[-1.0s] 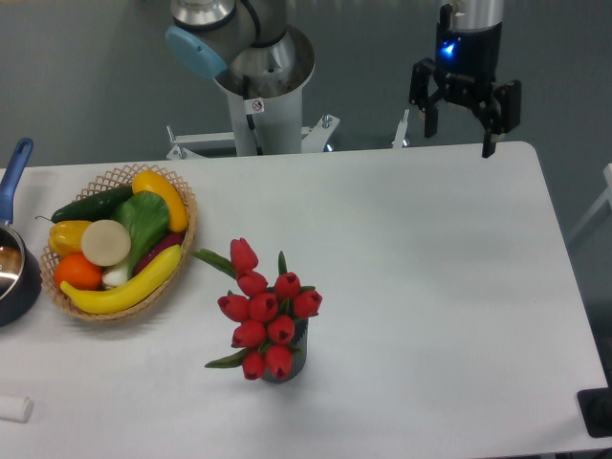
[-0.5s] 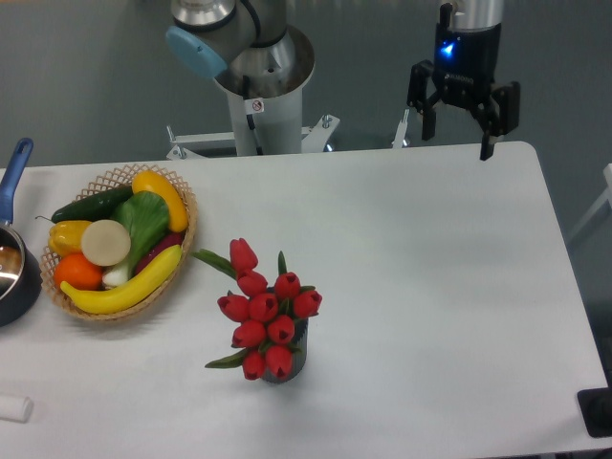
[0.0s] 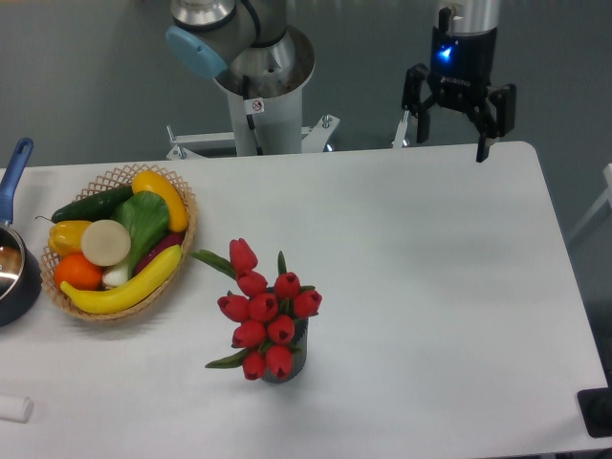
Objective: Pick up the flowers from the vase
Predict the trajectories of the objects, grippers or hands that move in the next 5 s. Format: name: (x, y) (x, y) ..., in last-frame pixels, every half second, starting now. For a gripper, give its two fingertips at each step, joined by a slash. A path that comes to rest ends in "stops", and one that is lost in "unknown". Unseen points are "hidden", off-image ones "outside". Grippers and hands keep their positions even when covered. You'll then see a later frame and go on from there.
red tulip bouquet: (265, 312) (261, 302) (253, 284) (246, 275) (241, 267) (241, 267) (241, 267) (240, 270) (243, 271) (254, 258) (267, 244)
dark gray ribbed vase: (278, 335) (274, 326) (267, 311) (262, 303) (258, 296) stops
gripper: (479, 159)/(424, 141) (451, 186)/(392, 172) (423, 206)/(364, 186) (399, 220)/(343, 195) (351, 257)/(302, 225) (310, 279)/(266, 242) (283, 293)/(243, 253) (270, 295)/(239, 263) (263, 292)/(243, 272) (271, 284)/(249, 264) (281, 264)/(256, 243)

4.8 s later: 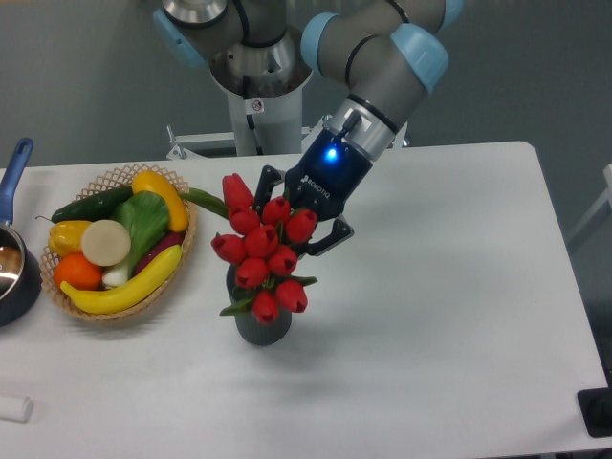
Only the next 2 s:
red tulip bouquet: (261, 250) (278, 232) (297, 214) (332, 195) (371, 176)
gripper: (278, 268)/(252, 247) (290, 255)/(263, 233) (298, 244)/(269, 221) (316, 225)/(286, 204) (351, 209)/(318, 188)

